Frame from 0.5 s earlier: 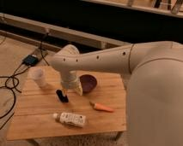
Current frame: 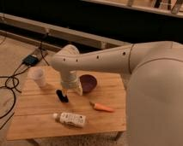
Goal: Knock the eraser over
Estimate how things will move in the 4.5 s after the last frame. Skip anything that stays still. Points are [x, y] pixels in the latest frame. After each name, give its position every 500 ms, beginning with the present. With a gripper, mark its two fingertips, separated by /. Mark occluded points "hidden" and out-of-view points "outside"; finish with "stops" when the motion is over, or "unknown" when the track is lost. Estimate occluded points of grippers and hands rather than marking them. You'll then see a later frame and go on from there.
black eraser: [62, 96] [62, 96] [62, 96] [62, 96] [62, 96] [62, 96] [63, 96] [64, 95] [66, 93] [70, 91]
robot's right gripper: [65, 96]/[82, 94] [65, 96]/[82, 94] [65, 96]/[82, 94] [65, 96]/[82, 94] [64, 96]/[82, 94] [60, 102]/[78, 98] [58, 106]/[75, 100] [62, 100]/[78, 96] [64, 94]/[79, 91] [65, 89]/[80, 87]

